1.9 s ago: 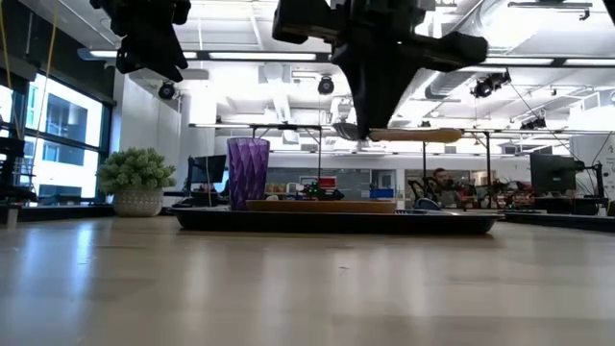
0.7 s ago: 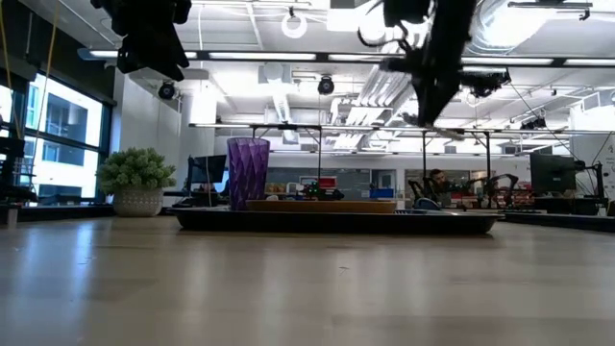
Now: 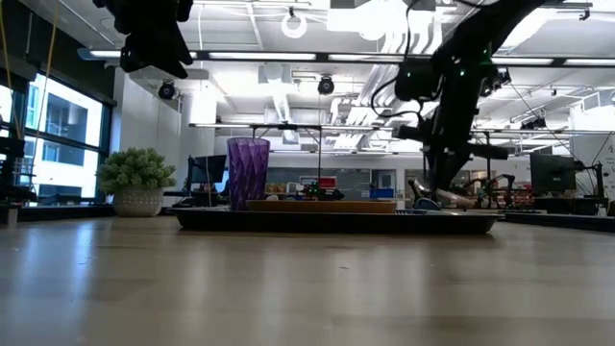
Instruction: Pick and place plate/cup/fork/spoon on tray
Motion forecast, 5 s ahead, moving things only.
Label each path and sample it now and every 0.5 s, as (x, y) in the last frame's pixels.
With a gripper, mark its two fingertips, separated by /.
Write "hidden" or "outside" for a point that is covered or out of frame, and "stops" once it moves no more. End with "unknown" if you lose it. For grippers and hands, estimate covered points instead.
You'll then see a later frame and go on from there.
spoon with wooden handle: (441, 195) (442, 204) (442, 210) stops
robot's left gripper: (187, 76)/(191, 65) (188, 76)/(191, 65) (188, 76)/(191, 65) (188, 76)/(192, 65) (188, 76)/(192, 65) (188, 76)/(191, 65) (188, 76)/(191, 65) (188, 76)/(191, 65) (188, 76)/(191, 65) (189, 35)/(190, 21) outside
robot's right gripper: (435, 193)/(435, 193) (431, 211)/(431, 211) (433, 217)/(433, 217) (431, 217)/(431, 217) (431, 217)/(432, 217) (432, 217)/(436, 218) (433, 217)/(437, 218) (431, 217)/(439, 218) (430, 217)/(438, 218) (414, 159)/(421, 162) (357, 65)/(362, 71)

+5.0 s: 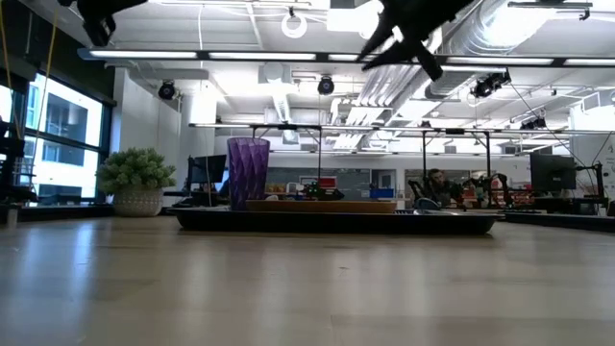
robot's left gripper: outside (146, 30)/(136, 15) (156, 76)/(146, 61) (156, 83)/(148, 68) stops
robot's right gripper: (357, 65)/(362, 71) (341, 22)/(345, 31) outside outside (484, 5)/(479, 14) (479, 45)/(474, 53) (476, 76)/(472, 84) (478, 94)/(474, 101) (479, 102)/(475, 108) stops

